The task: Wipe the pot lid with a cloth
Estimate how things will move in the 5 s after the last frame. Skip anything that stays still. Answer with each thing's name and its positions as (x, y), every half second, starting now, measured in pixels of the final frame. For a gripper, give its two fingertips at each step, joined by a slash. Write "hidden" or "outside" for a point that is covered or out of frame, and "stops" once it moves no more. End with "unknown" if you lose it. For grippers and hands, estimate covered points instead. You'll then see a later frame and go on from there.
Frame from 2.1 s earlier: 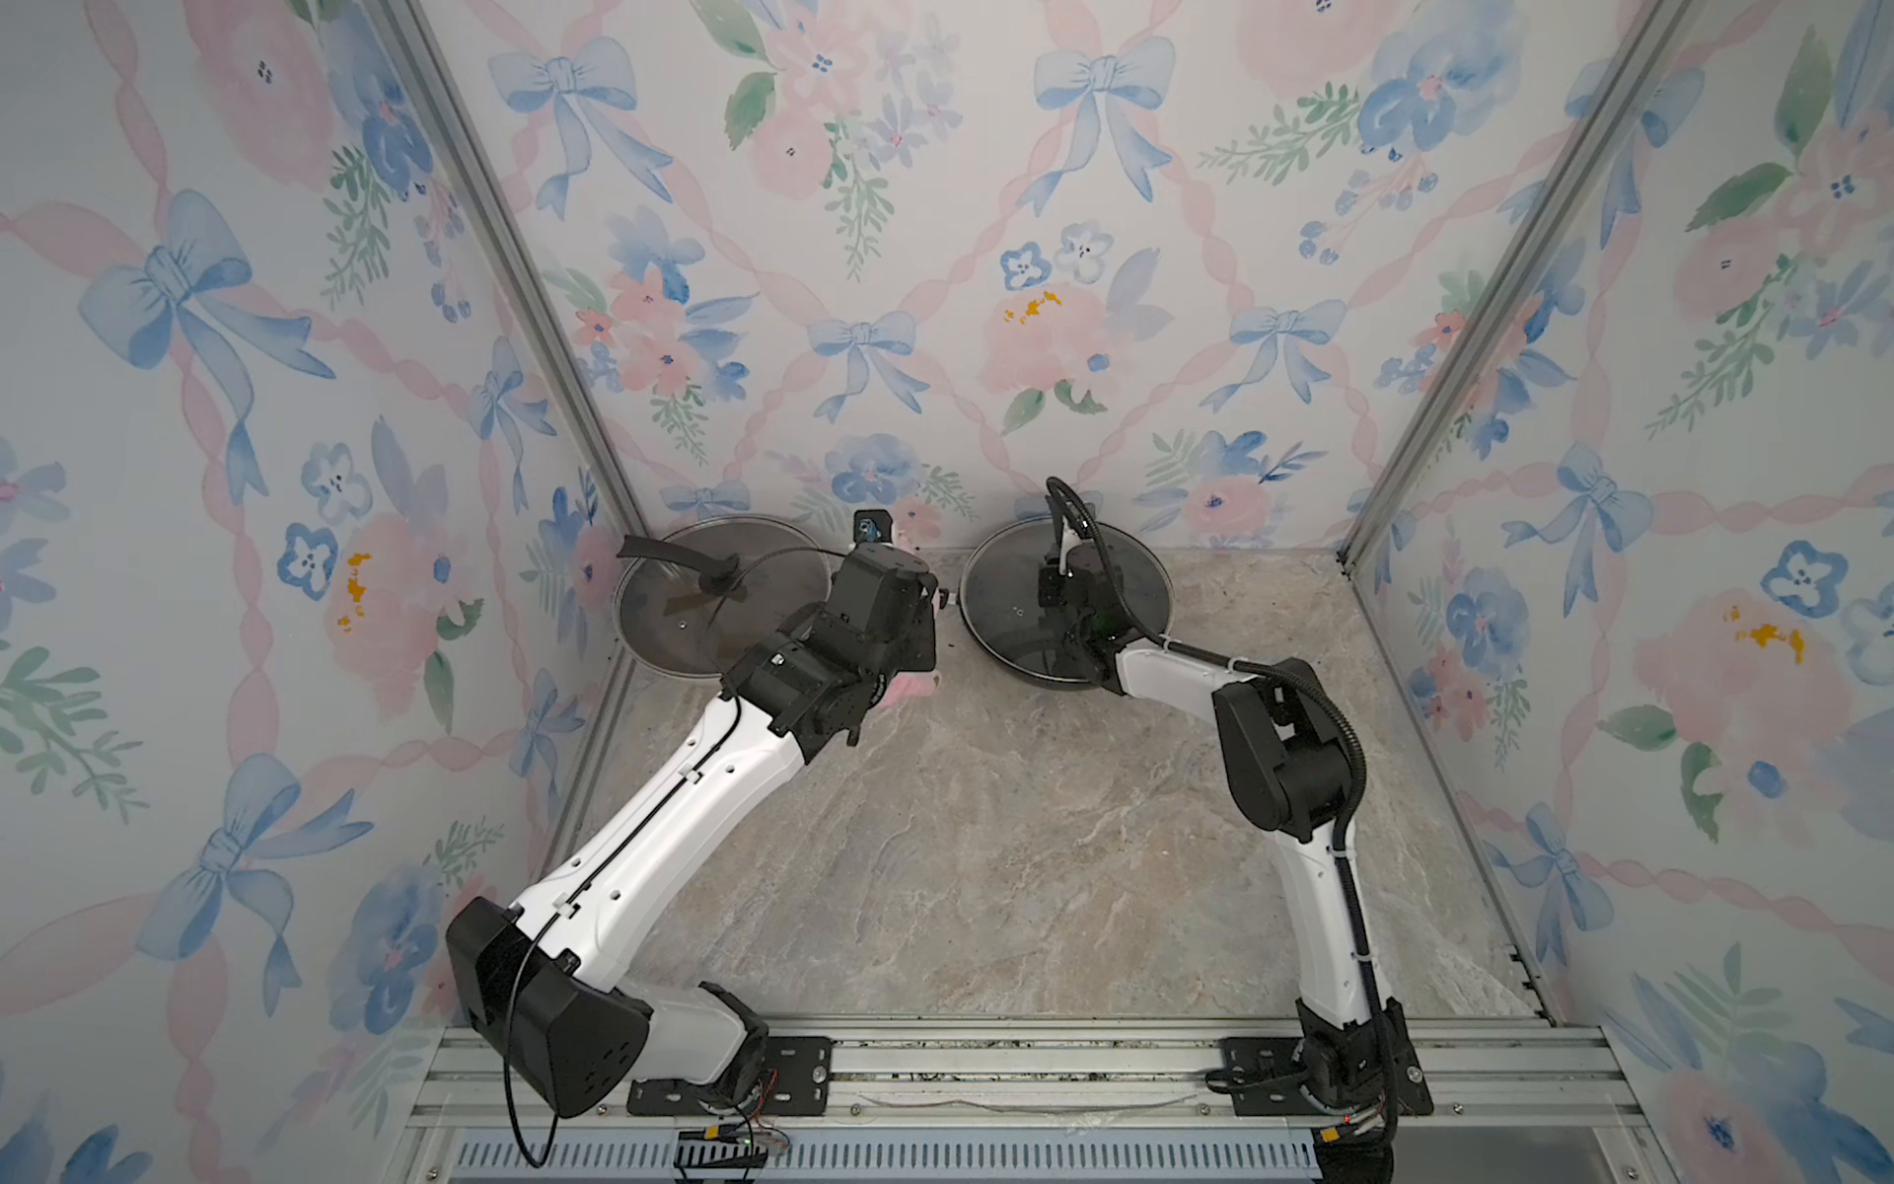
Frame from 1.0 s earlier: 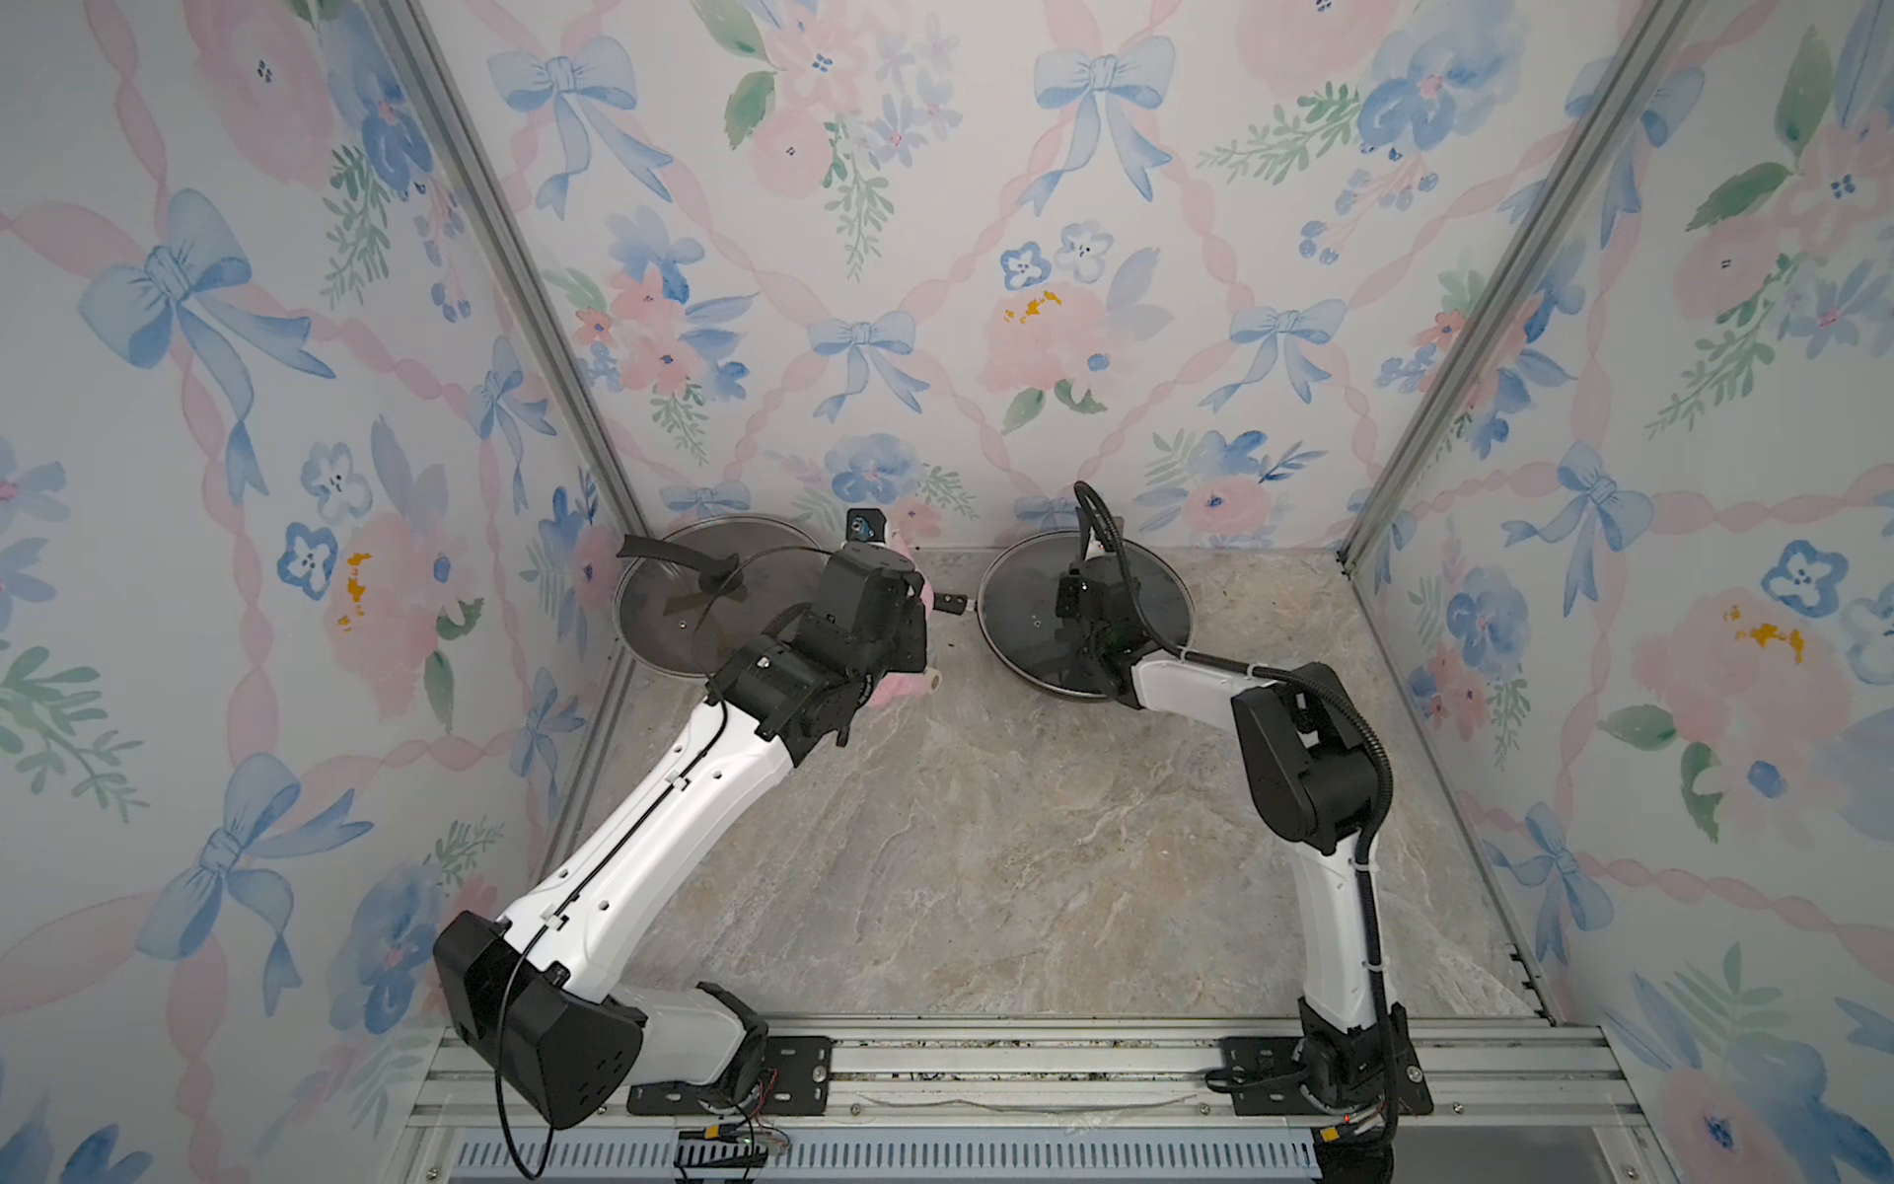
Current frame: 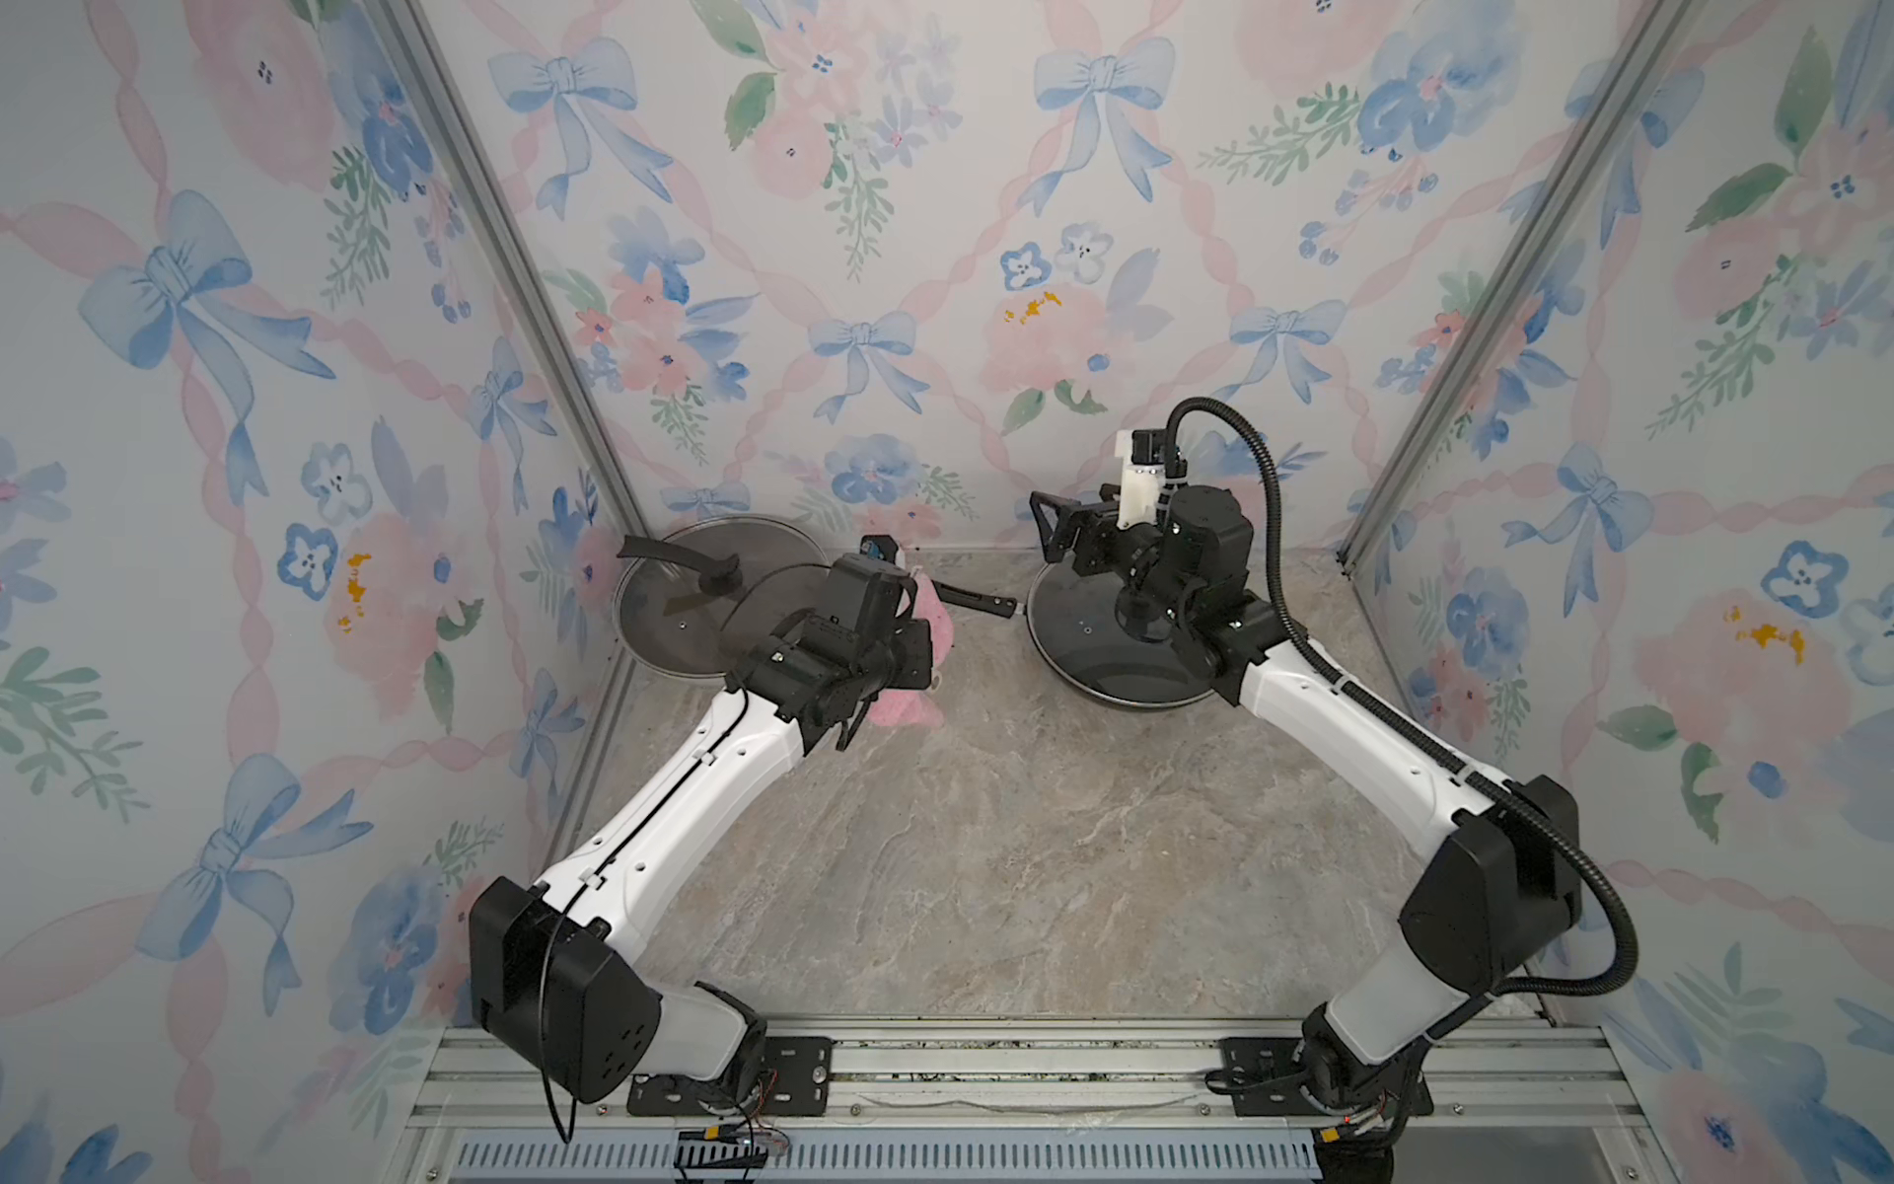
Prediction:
pink cloth: (909, 657) (968, 768) (977, 793) (973, 797) (967, 802) (968, 796) (989, 749) (1023, 687) (1049, 674) (1071, 639) (1074, 590)
robot's left gripper: (909, 641)/(914, 641) (951, 738)/(1014, 752) (908, 699)/(977, 698) (766, 600)/(841, 571) (729, 601)/(799, 567) (699, 602)/(767, 564) (677, 593)/(736, 553) (690, 568)/(737, 531) (713, 564)/(730, 553) (729, 590)/(749, 580) (728, 573)/(750, 564)
robot's right gripper: (1037, 496)/(1103, 489) (1004, 601)/(1061, 607) (1009, 657)/(1074, 644) (947, 784)/(1002, 746) (946, 802)/(1000, 759) (965, 808)/(992, 786) (988, 737)/(995, 732) (1022, 697)/(1030, 694) (1049, 671)/(1057, 668) (1074, 637)/(1083, 634) (1079, 592)/(1087, 590)

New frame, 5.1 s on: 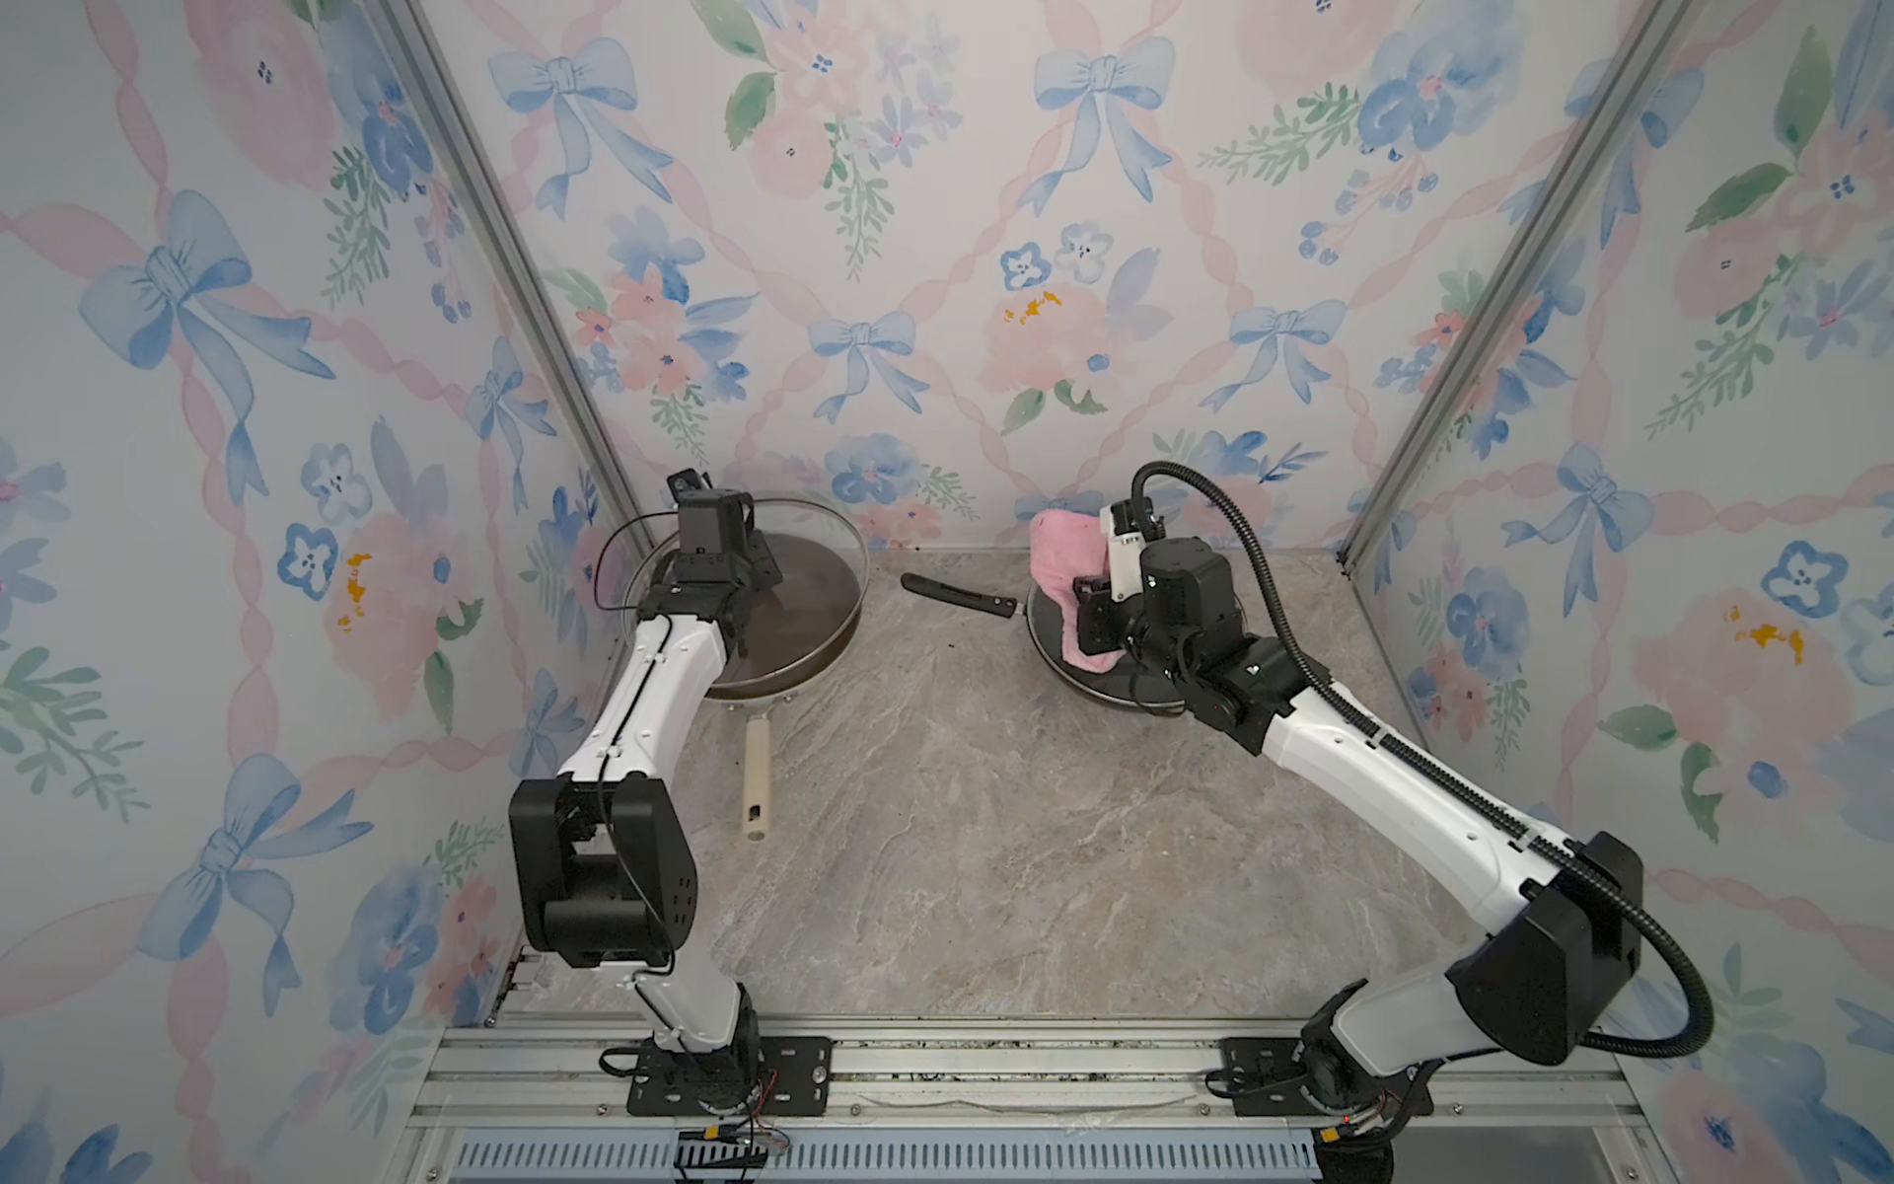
pink cloth: (1074, 583) (1032, 550) (991, 501) (962, 445) (993, 408) (953, 495) (1012, 357) (991, 447) (993, 438) (983, 461) (978, 499)
clear glass lid: (758, 574) (881, 605) (924, 537) (938, 449) (956, 456) (958, 433) (974, 419) (980, 425) (982, 403) (983, 390) (982, 423)
robot's left gripper: (724, 560)/(747, 550) (861, 581)/(874, 568) (916, 522)/(922, 509) (919, 437)/(917, 422) (941, 452)/(940, 434) (938, 411)/(936, 395) (968, 411)/(965, 393) (960, 410)/(957, 392) (963, 390)/(958, 374) (966, 370)/(962, 353) (964, 397)/(964, 380)
robot's right gripper: (1079, 583)/(1088, 581) (1045, 528)/(1050, 530) (929, 538)/(932, 540) (941, 392)/(944, 393) (973, 387)/(976, 390) (913, 483)/(918, 484) (1001, 312)/(1004, 314) (962, 431)/(966, 433) (966, 407)/(970, 410) (950, 437)/(953, 439) (931, 516)/(936, 518)

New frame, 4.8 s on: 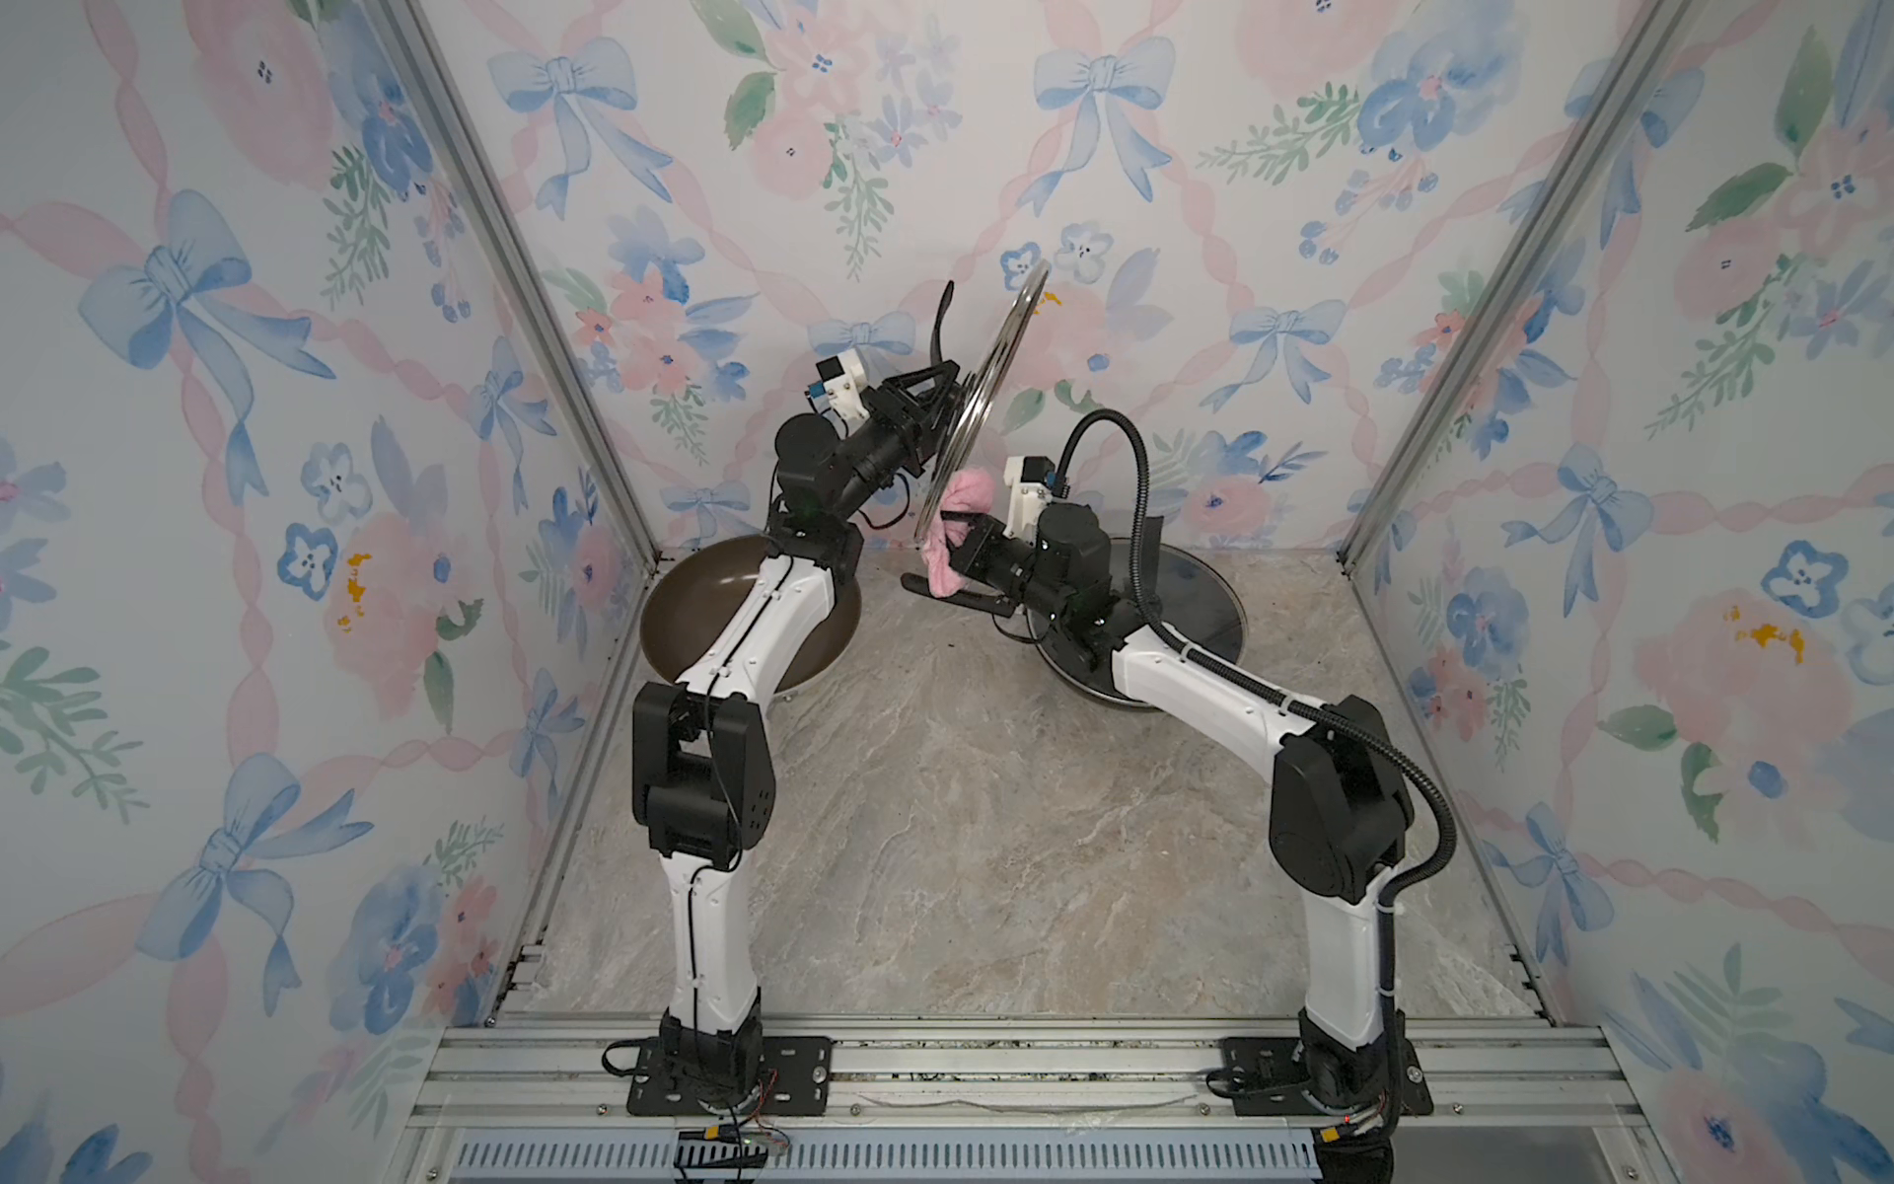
pink cloth: (959, 530) (1018, 438) (993, 461) (968, 484) (964, 507) (991, 530) (1003, 490) (1015, 450) (1012, 509) (1036, 435) (1006, 509)
clear glass lid: (980, 406) (985, 459) (990, 442) (995, 425) (1000, 423) (1006, 444) (1003, 451) (1000, 459) (1006, 468) stops
robot's left gripper: (962, 383)/(959, 366) (965, 435)/(964, 418) (971, 443)/(969, 426) (1000, 403)/(996, 386) (980, 394)/(977, 375) (995, 419)/(995, 403) (996, 500)/(999, 485) (991, 439)/(991, 420) (988, 454)/(986, 435) stops
robot's right gripper: (930, 519)/(934, 521) (995, 414)/(998, 418) (999, 376)/(1003, 379) (944, 425)/(948, 424) (911, 507)/(916, 506) (970, 514)/(975, 516) (1076, 415)/(1082, 417) (997, 423)/(1001, 425) (997, 490)/(1003, 494) (1012, 416)/(1017, 418) (979, 491)/(985, 493)

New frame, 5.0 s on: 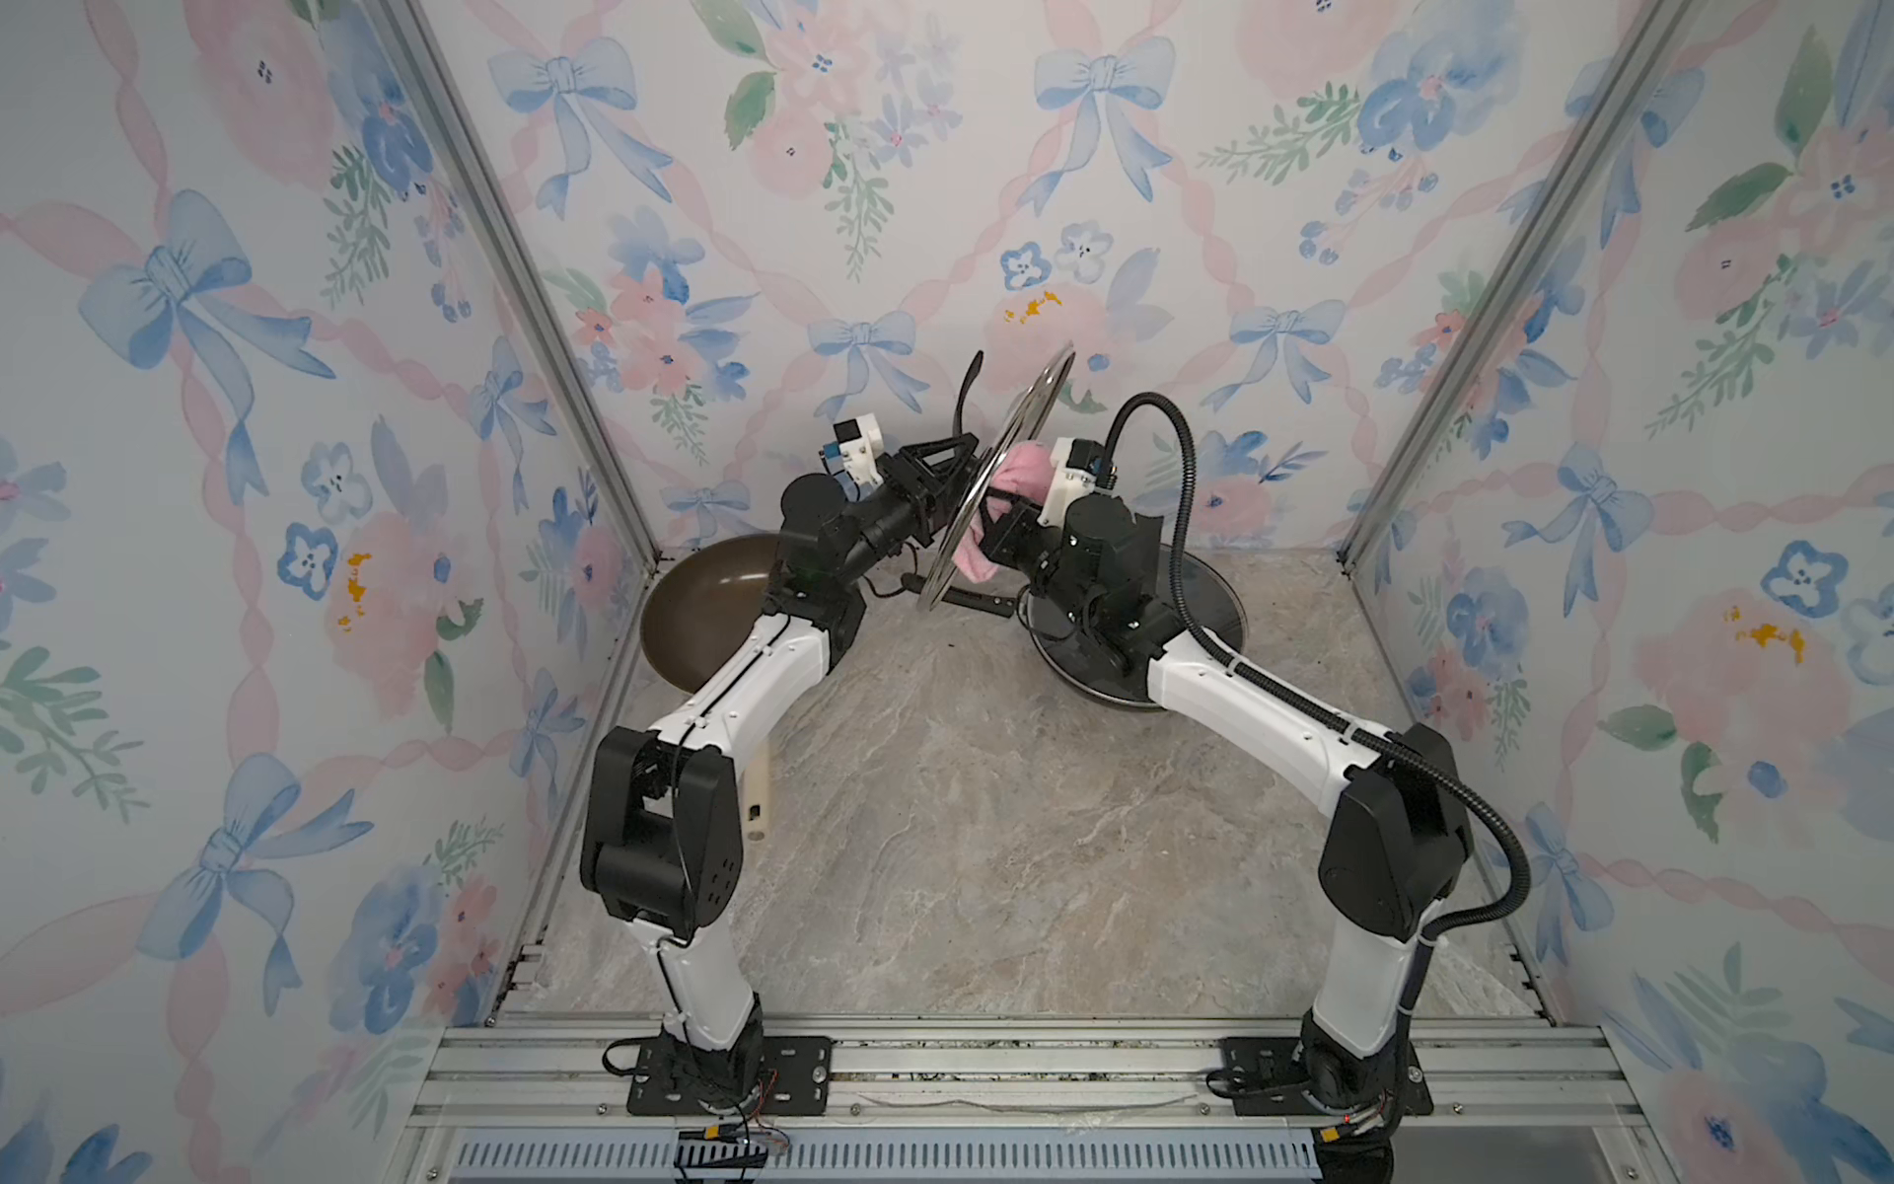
pink cloth: (1006, 509) (1067, 508) (1128, 507) (1190, 506) (1088, 565) (1036, 577) (1060, 518) (1109, 613) (1046, 598) (1095, 509) (1127, 548)
clear glass lid: (994, 477) (998, 508) (1002, 540) (1006, 571) (988, 579) (989, 600) (1021, 642) (984, 612) (1001, 569) (1006, 604) (997, 609)
robot's left gripper: (977, 457)/(977, 440) (990, 460)/(992, 445) (990, 491)/(998, 478) (980, 522)/(1002, 523) (974, 526)/(997, 531) (991, 569)/(1015, 576) (1004, 584)/(1029, 593) (989, 551)/(1014, 556) (982, 524)/(1008, 527) (995, 547)/(1020, 553) (1022, 576)/(1047, 586)
robot's right gripper: (979, 491)/(985, 493) (986, 534)/(992, 537) (1142, 465)/(1147, 468) (1155, 497)/(1162, 496) (976, 639)/(983, 637) (1044, 537)/(1052, 537) (1052, 519)/(1060, 518) (1074, 619)/(1082, 620) (1048, 592)/(1055, 592) (1085, 504)/(1092, 504) (1064, 503)/(1071, 503)

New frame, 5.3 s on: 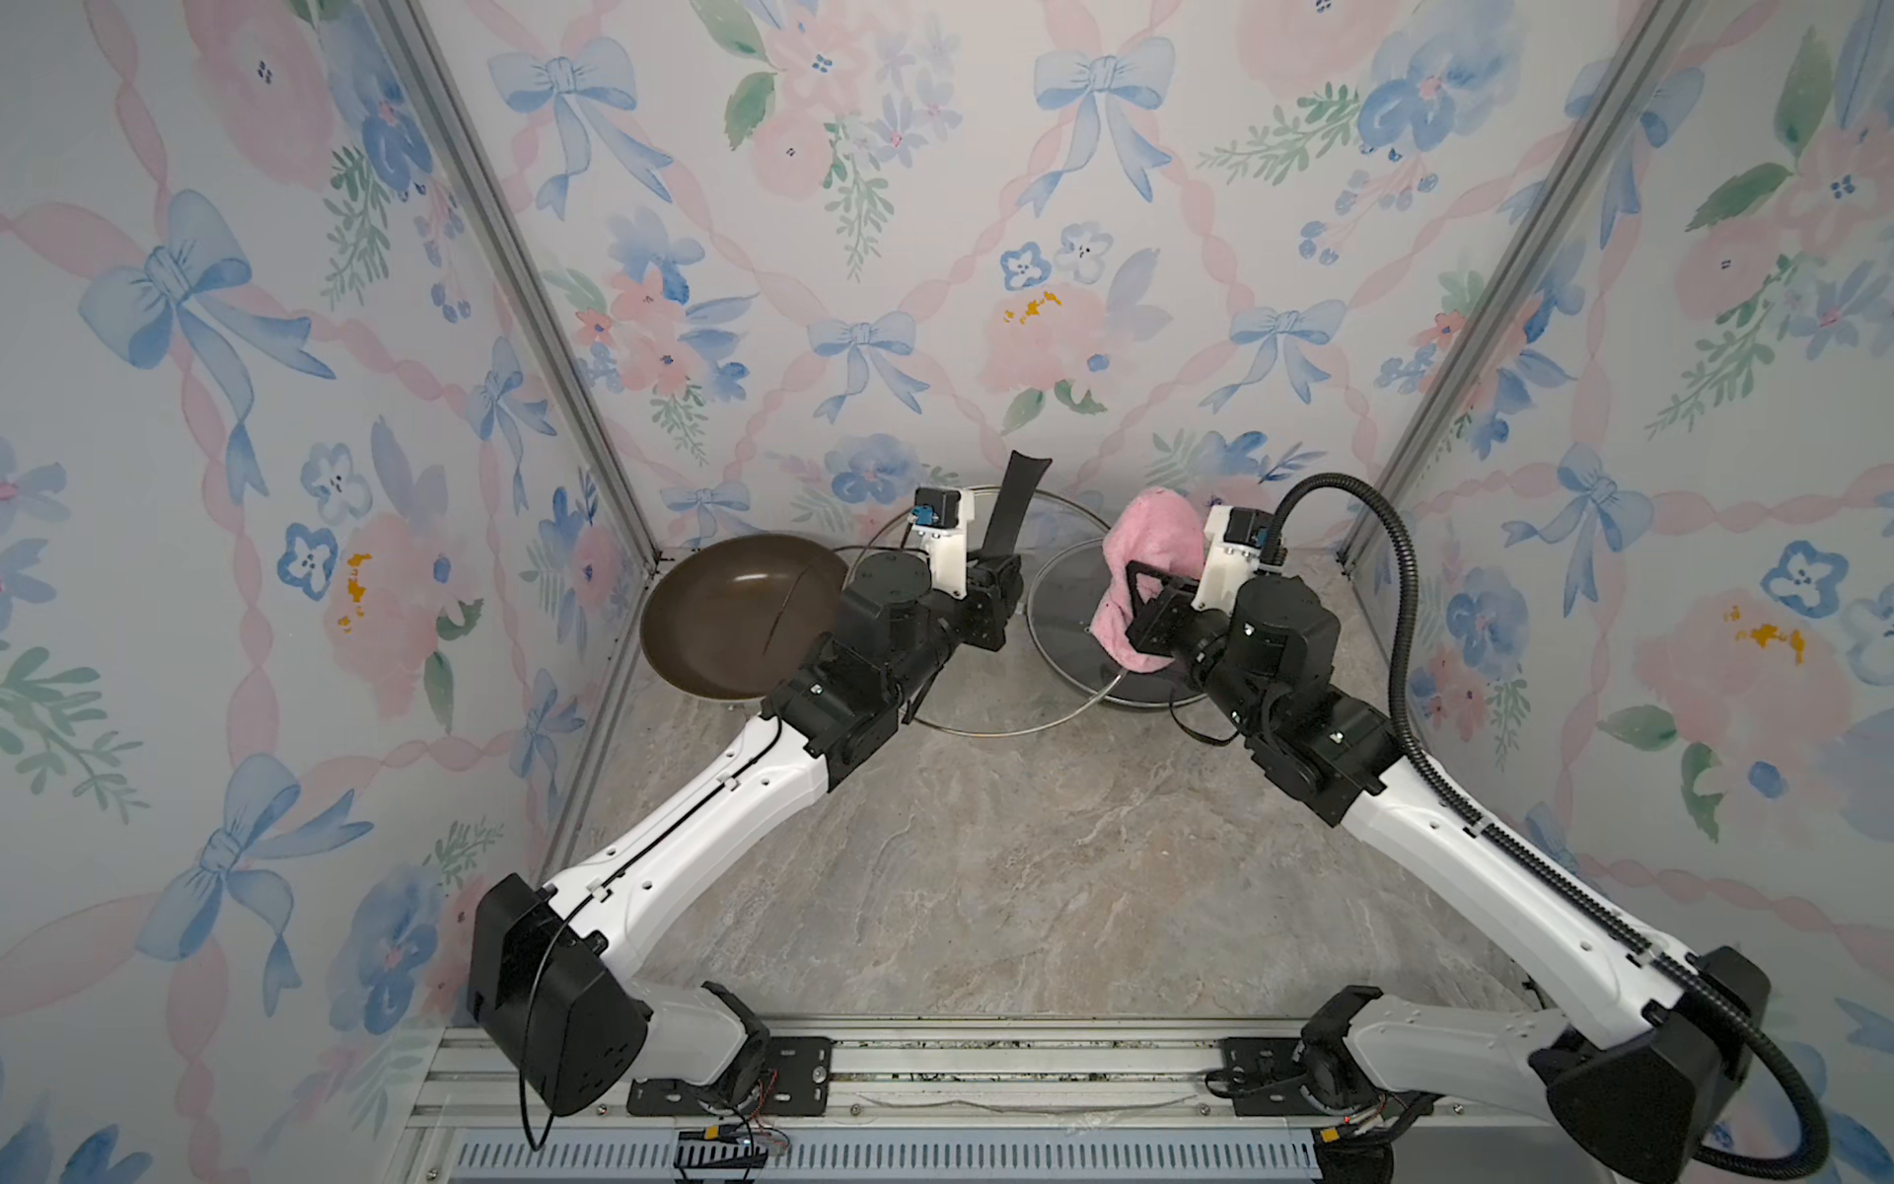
pink cloth: (1145, 577) (1099, 599) (1228, 556) (1192, 530) (1064, 588) (1033, 621) (1071, 625) (1109, 629) (1141, 641) (1098, 658) (1043, 672)
clear glass lid: (991, 610) (994, 576) (1000, 571) (1057, 673) (1060, 736) (1051, 739) (1041, 738) (1031, 737) (1003, 705) (1006, 613) (1010, 520)
robot's left gripper: (991, 552)/(1016, 557) (983, 530)/(1007, 531) (987, 519)/(1012, 522) (1119, 667)/(1133, 693) (1099, 702)/(1107, 729) (1105, 724)/(1107, 753) (1096, 726)/(1100, 755) (1075, 712)/(1081, 739) (1015, 647)/(1032, 669) (992, 577)/(1014, 593) (1006, 485)/(1032, 492)
robot's right gripper: (1128, 569)/(1134, 570) (978, 625)/(986, 625) (1206, 554)/(1213, 556) (1197, 465)/(1202, 465) (1072, 630)/(1077, 628) (932, 685)/(935, 681) (1044, 640)/(1048, 637) (1118, 655)/(1123, 654) (1129, 656)/(1133, 657) (1102, 626)/(1108, 628) (1010, 673)/(1017, 672)

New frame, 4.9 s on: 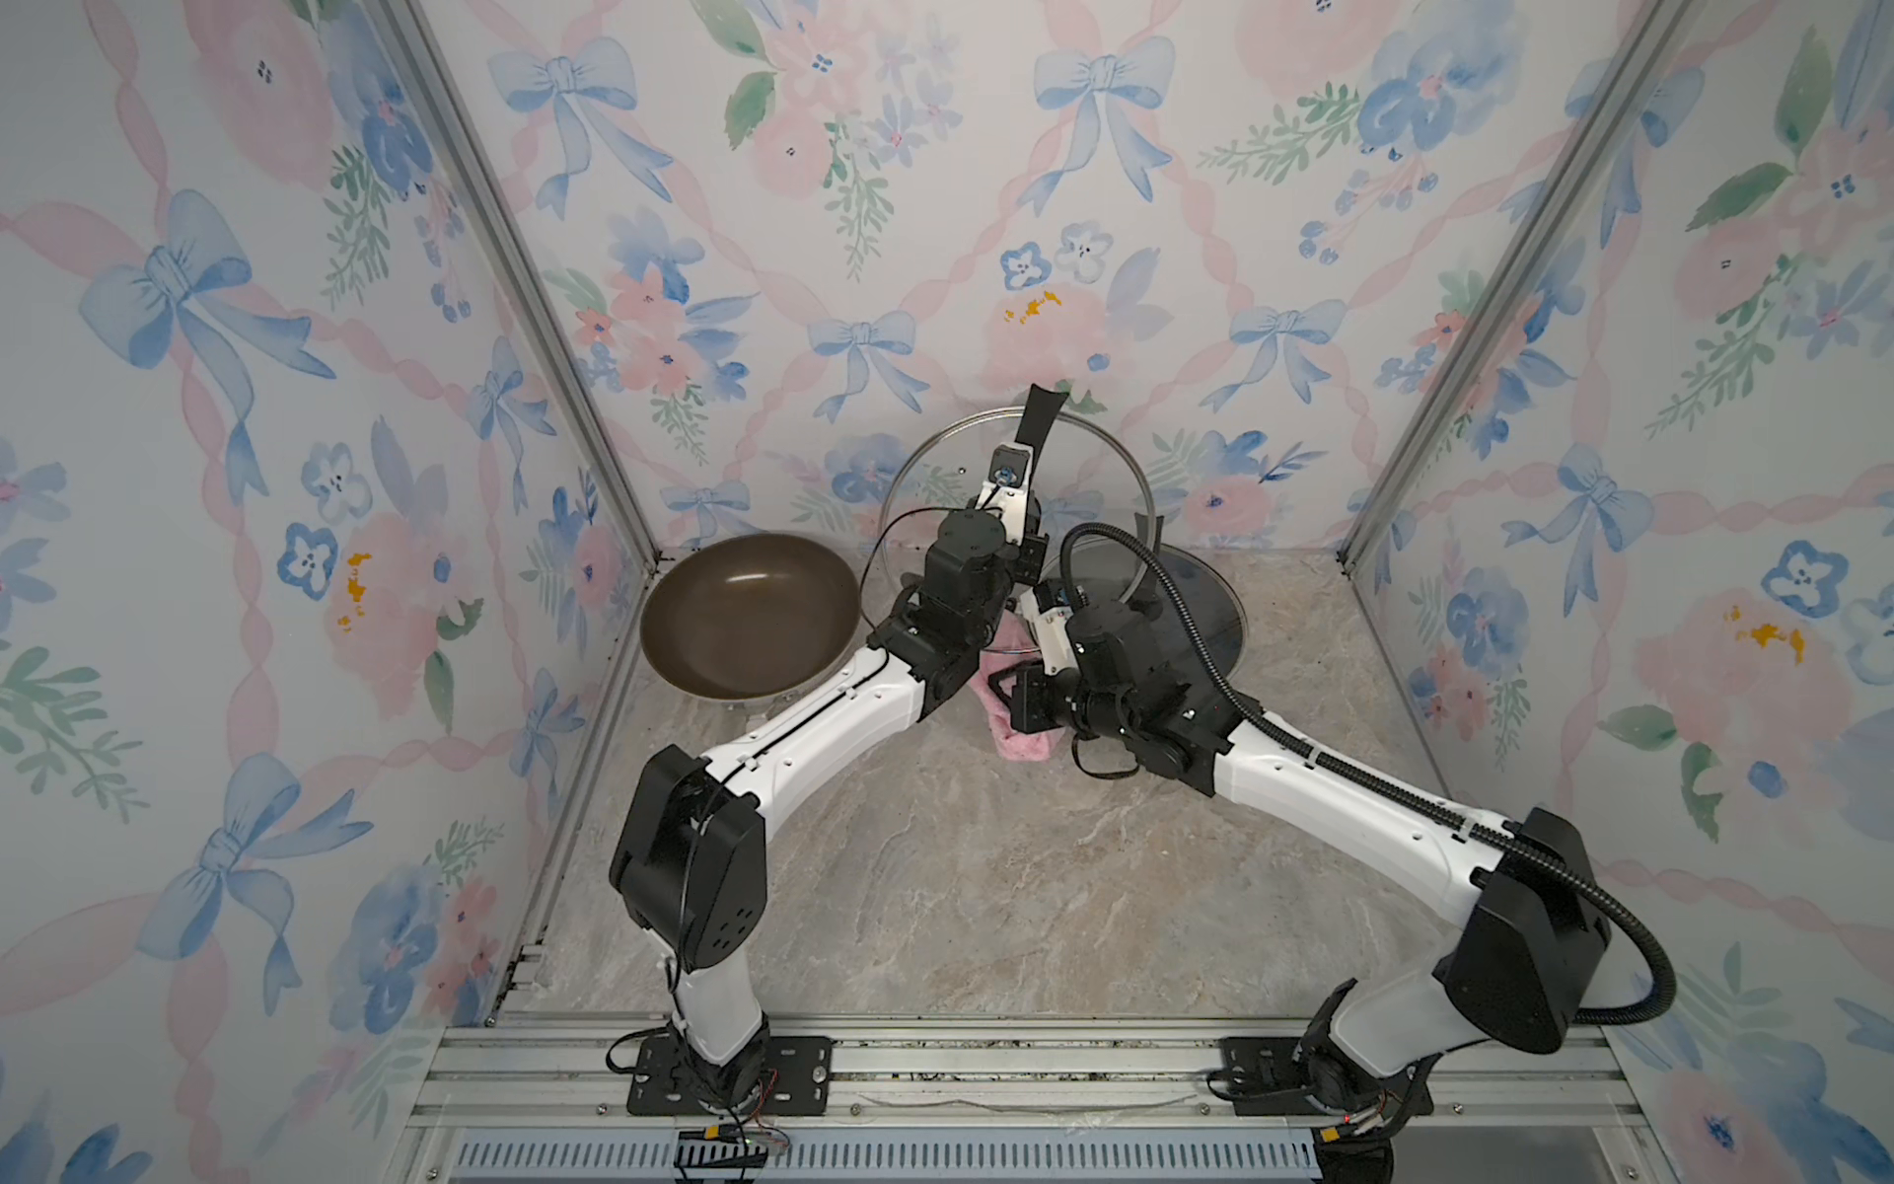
pink cloth: (1018, 687) (1082, 624) (1052, 597) (1001, 642) (972, 640) (1036, 586) (1068, 554) (1147, 570) (1249, 590) (1316, 623) (1358, 666)
clear glass lid: (1018, 524) (1004, 512) (1020, 508) (996, 489) (974, 497) (1005, 584) (1018, 636) (936, 619) (838, 598) (789, 595) (772, 604)
robot's left gripper: (1002, 484)/(1027, 491) (964, 458)/(990, 461) (1003, 469)/(1029, 474) (979, 471)/(1005, 473) (950, 487)/(977, 488) (966, 552)/(992, 558) (1019, 584)/(1043, 598) (1021, 606)/(1044, 623) (865, 543)/(891, 549) (767, 594)/(789, 592) (761, 570)/(781, 567)
robot's right gripper: (994, 679)/(1001, 678) (1183, 609)/(1191, 610) (1016, 598)/(1023, 598) (970, 635)/(977, 634) (955, 635)/(961, 634) (1103, 554)/(1109, 555) (1049, 549)/(1055, 549) (1123, 525)/(1129, 526) (1236, 555)/(1242, 558) (1322, 634)/(1330, 638) (1348, 661)/(1356, 665)

